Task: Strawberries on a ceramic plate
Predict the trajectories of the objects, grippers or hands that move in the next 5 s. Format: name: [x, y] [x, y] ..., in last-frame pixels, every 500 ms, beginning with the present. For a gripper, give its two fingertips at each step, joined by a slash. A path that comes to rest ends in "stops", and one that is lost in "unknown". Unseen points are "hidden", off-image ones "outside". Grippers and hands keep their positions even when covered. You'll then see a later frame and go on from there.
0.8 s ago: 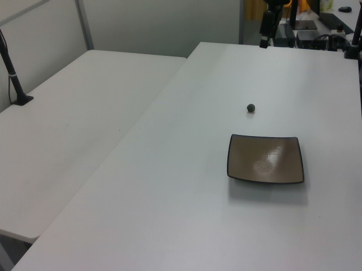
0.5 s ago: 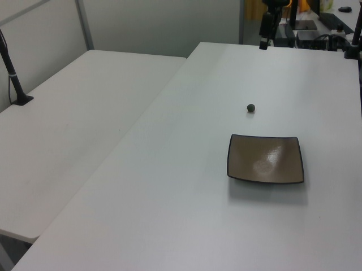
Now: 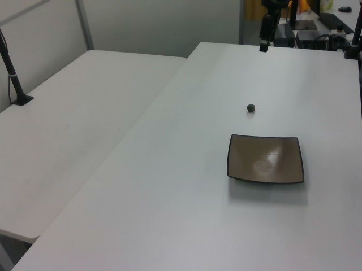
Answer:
small dark strawberry: [251, 108] [251, 108] [251, 108] [251, 108] [251, 108] [251, 108] [251, 108] [251, 108] [251, 108] [251, 108] [255, 90]
gripper: [269, 42]/[263, 52] [264, 45]/[273, 56] [265, 45]/[274, 55] [267, 40]/[275, 50] [260, 54]/[266, 64] [258, 71]/[262, 82] [254, 85]/[259, 96] [250, 96]/[255, 107] [251, 104]/[256, 113] [252, 108]/[255, 112] [255, 94]/[258, 98]

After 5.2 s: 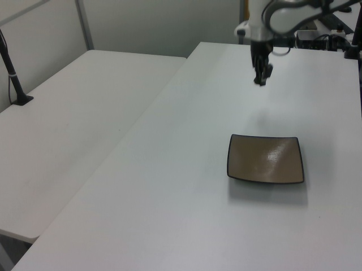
small dark strawberry: [258, 81] [279, 57] [280, 75] [273, 101] [264, 134] [262, 155] [261, 162] stops
gripper: [260, 81]/[263, 85] [280, 58]/[285, 62] [281, 74]/[287, 79] [277, 101]/[281, 107] [265, 136]/[268, 143] [266, 156]/[268, 163] [265, 159]/[267, 168] [256, 138]/[258, 156] [264, 76]/[258, 90] [275, 46]/[265, 57] [269, 46]/[258, 55]

